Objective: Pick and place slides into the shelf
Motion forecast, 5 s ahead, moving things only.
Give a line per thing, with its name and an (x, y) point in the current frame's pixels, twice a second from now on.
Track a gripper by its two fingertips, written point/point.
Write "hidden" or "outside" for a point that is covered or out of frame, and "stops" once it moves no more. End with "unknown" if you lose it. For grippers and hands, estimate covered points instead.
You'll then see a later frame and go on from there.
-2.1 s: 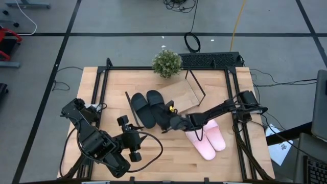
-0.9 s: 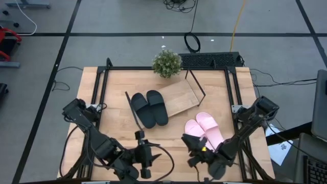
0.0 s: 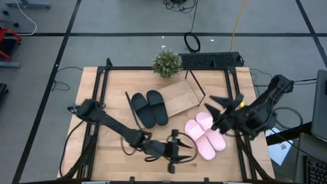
robot's left gripper: (192, 148)/(191, 156) (211, 145)/(212, 152) (207, 139)/(209, 145) (201, 138)/(204, 145) (199, 137)/(202, 143) (196, 135)/(199, 141) (195, 137)/(196, 138) (196, 139)/(196, 139) (194, 138)/(194, 138) (193, 138)/(193, 138) (195, 135)/(195, 135)
robot's right gripper: (205, 103)/(210, 96) (215, 91)/(221, 83) (212, 96)/(217, 88) (210, 98)/(216, 91) (210, 98)/(216, 91) (209, 100)/(215, 92) (209, 100)/(215, 92) (209, 100)/(215, 92) (209, 100)/(215, 92) (209, 100)/(214, 92) (208, 102)/(213, 95)

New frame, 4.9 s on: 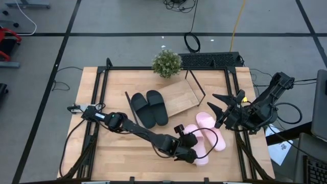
pink slide sandal: (196, 145) (195, 132) (185, 111) (180, 103) (180, 109) (173, 107) (166, 104) (166, 107) (175, 112) (179, 112) (179, 111)
robot's left gripper: (195, 136)/(195, 136) (194, 124)/(194, 124) (185, 104)/(185, 104) (180, 98)/(180, 98) (181, 104)/(181, 104) (168, 102)/(168, 102) (160, 97)/(160, 97) (158, 96)/(158, 96) (173, 99)/(173, 99) (178, 102)/(178, 102) (175, 104)/(175, 104)
robot's right gripper: (208, 102)/(213, 95) (209, 100)/(214, 93) (210, 99)/(215, 92) (210, 99)/(215, 92) (210, 99)/(215, 92) (213, 96)/(218, 88) (218, 90)/(224, 82) stops

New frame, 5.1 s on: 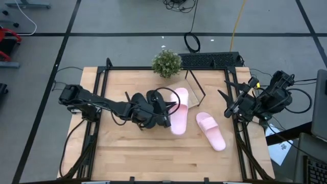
pink slide sandal: (179, 111) (182, 106) (179, 104) (177, 102) (174, 102) (173, 101) stops
robot's left gripper: (176, 103)/(176, 103) (178, 100)/(178, 100) (176, 97)/(176, 97) (174, 96)/(174, 96) (173, 95)/(173, 95) (171, 94)/(171, 94) (168, 94)/(168, 94) (168, 95)/(169, 95) (168, 95)/(169, 95) (167, 94)/(170, 96) (169, 95)/(172, 98)

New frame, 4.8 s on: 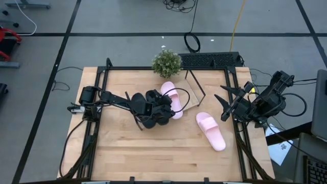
robot's left gripper: (169, 95)/(171, 98) (169, 98)/(172, 102) (164, 106)/(167, 111) (164, 108)/(167, 112) (165, 110)/(168, 114) (165, 110)/(168, 114) stops
robot's right gripper: (215, 94)/(220, 86) (214, 95)/(220, 88) (211, 115)/(215, 109) (220, 138)/(222, 130) (231, 164)/(233, 156) (209, 155)/(212, 150) (211, 155)/(214, 150) (222, 135)/(226, 127) (203, 123)/(204, 117) (205, 120)/(204, 115) (214, 123)/(213, 118)

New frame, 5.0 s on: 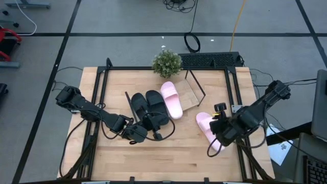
pink slide sandal: (211, 131) (211, 131) (211, 131) (211, 131) (210, 130) (208, 128) (208, 128) (207, 141) (197, 125) (189, 110) (188, 105)
robot's left gripper: (165, 112)/(167, 117) (165, 112)/(167, 117) (165, 112)/(167, 116) (165, 112)/(167, 116) (165, 112)/(167, 116) (165, 112)/(167, 116) (165, 112)/(167, 117) (165, 112)/(167, 117) (164, 110)/(166, 115) (156, 99)/(159, 102) (152, 86)/(155, 89)
robot's right gripper: (214, 123)/(213, 118) (215, 131)/(214, 126) (214, 131)/(212, 126) (212, 131)/(211, 126) (211, 131)/(210, 126) (209, 125)/(208, 121) (209, 123)/(209, 122) (206, 130)/(206, 130) (197, 118)/(197, 118) (187, 101)/(187, 101) (186, 95)/(186, 95)

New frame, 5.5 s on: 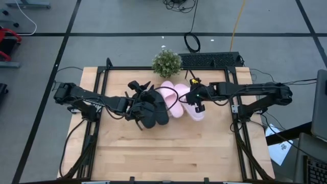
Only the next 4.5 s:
pink slide sandal: (189, 102) (189, 102) (188, 97) (188, 95) (187, 93) (187, 90) (186, 89) (189, 91) (188, 92) (186, 93)
robot's left gripper: (151, 81)/(154, 84) (152, 80)/(155, 83) (152, 80)/(155, 83) (152, 80)/(155, 83) (152, 80)/(155, 83) (154, 82)/(157, 85) (154, 82)/(157, 85) (154, 83)/(157, 86) (154, 83)/(157, 86) (155, 86)/(158, 90)
robot's right gripper: (188, 94)/(188, 94) (187, 95)/(187, 95) (188, 89)/(188, 89) (188, 86)/(188, 86) (186, 85)/(186, 85) (187, 82)/(187, 82) (187, 82)/(187, 82) (188, 83)/(188, 83) (187, 84)/(187, 84) (185, 86)/(185, 86)

